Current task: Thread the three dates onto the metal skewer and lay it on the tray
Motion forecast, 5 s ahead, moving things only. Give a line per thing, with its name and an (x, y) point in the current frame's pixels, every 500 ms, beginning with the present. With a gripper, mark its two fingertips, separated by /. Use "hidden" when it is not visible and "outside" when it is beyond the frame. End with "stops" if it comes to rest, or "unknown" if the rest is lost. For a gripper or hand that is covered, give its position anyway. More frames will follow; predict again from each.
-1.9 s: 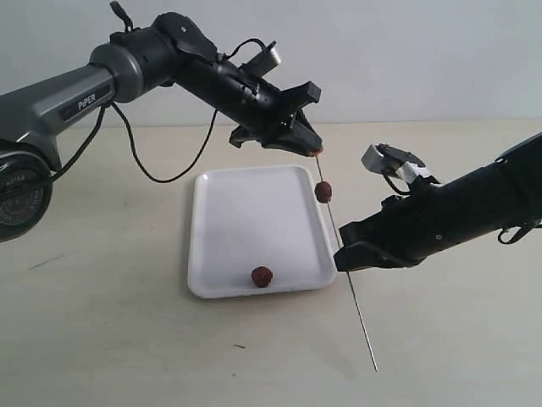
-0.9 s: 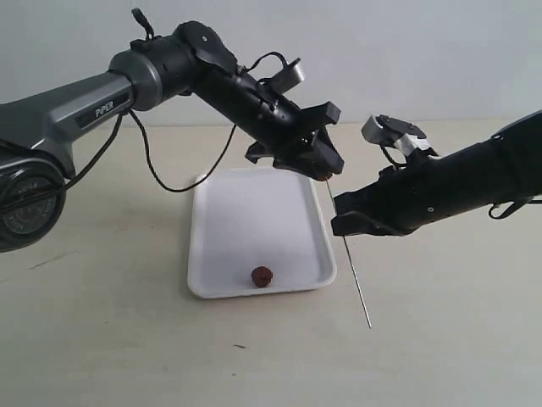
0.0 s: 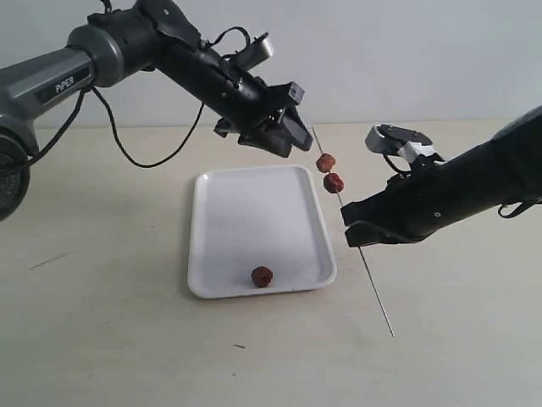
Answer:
thin metal skewer: (352, 231) (366, 232) (363, 234) (359, 238) (351, 247) (350, 248) (349, 247) (349, 247) (349, 262) (347, 280) (333, 297)
red date: (333, 183) (346, 184) (344, 185) (339, 187) (330, 196) (327, 197) (327, 196) (327, 196) (325, 210) (320, 228) (300, 242)
red date: (325, 163) (339, 165) (336, 165) (332, 168) (321, 175) (319, 176) (319, 176) (319, 176) (317, 190) (310, 208) (290, 222)
red date: (262, 276) (262, 276) (262, 276) (262, 276) hidden hidden hidden hidden hidden hidden (243, 167)
robot's left gripper: (293, 155)/(315, 147) (277, 208)/(291, 211) (265, 247)/(278, 255) (247, 256)/(264, 274) (241, 255)/(270, 289) (248, 258)/(276, 291) (255, 273)/(269, 290) (256, 276)/(267, 288) (264, 255)/(274, 266) (241, 213)/(254, 217) (244, 180)/(255, 176)
robot's right gripper: (347, 241)/(349, 241) (360, 242)/(361, 242) (360, 241)/(361, 241) (351, 247)/(352, 247) (343, 256)/(344, 256) (343, 256)/(344, 256) (342, 255)/(343, 255) (342, 255)/(343, 255) (342, 255)/(343, 255) (341, 289)/(343, 289) (325, 300)/(326, 300)

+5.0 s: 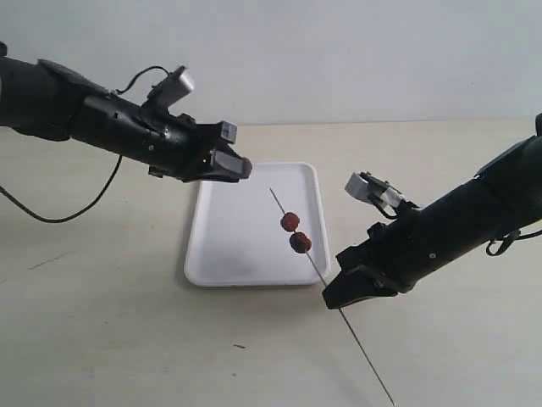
thin metal skewer: (333, 297) (323, 291) (314, 286) (307, 282) (307, 282) (305, 281) (304, 280) (303, 278) (301, 277) (298, 269) (298, 264)
red date: (300, 242) (290, 237) (281, 231) (274, 226) (274, 226) (272, 225) (270, 224) (269, 223) (269, 221) (267, 217) (269, 212)
red date: (290, 222) (280, 215) (270, 208) (263, 203) (263, 203) (261, 201) (259, 200) (259, 199) (260, 197) (257, 195) (259, 191)
red date: (243, 167) (238, 161) (233, 154) (229, 149) (229, 149) (229, 149) (229, 149) (234, 155) (244, 168) (247, 175) (251, 172)
robot's left gripper: (244, 180)/(255, 176) (228, 159)/(236, 152) (231, 161)/(238, 154) (231, 162)/(238, 155) (231, 162)/(239, 155) (232, 162)/(238, 156) (233, 161)/(238, 156) (233, 162)/(238, 157) (247, 179)/(253, 175) (249, 192)/(254, 187) (244, 195)/(265, 178)
robot's right gripper: (325, 300)/(326, 300) (306, 297)/(307, 297) (303, 294)/(303, 293) (301, 290)/(302, 290) (301, 290)/(301, 290) (300, 289)/(301, 289) (297, 289)/(298, 289) (295, 287)/(296, 287) (296, 292)/(297, 292) (292, 276)/(292, 276) (291, 273)/(291, 273)

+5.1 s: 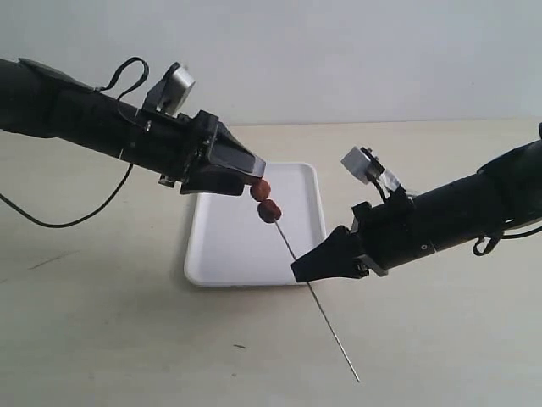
thin metal skewer: (298, 264) (308, 256) (294, 234) (279, 230) (272, 241) (251, 241) stops
red date: (269, 211) (286, 206) (279, 188) (273, 189) (269, 202) (266, 205) stops
red date: (260, 190) (279, 186) (274, 170) (270, 174) (268, 189) (267, 193) stops
red date: (252, 171) (272, 170) (269, 156) (267, 163) (267, 178) (270, 182) stops
robot's left gripper: (246, 191)/(268, 173) (218, 163)/(228, 153) (217, 136)/(217, 136) (153, 103)/(154, 103) (126, 78)/(127, 78) (126, 81)/(126, 81) (91, 77)/(92, 77) outside outside outside outside
robot's right gripper: (291, 272)/(292, 272) (301, 268)/(301, 268) (299, 238)/(300, 238) (272, 225)/(273, 225) (266, 242)/(267, 243) (265, 234)/(275, 240) (276, 195)/(289, 198) (284, 176)/(298, 177) (302, 166)/(315, 166) (410, 62)/(430, 61) outside

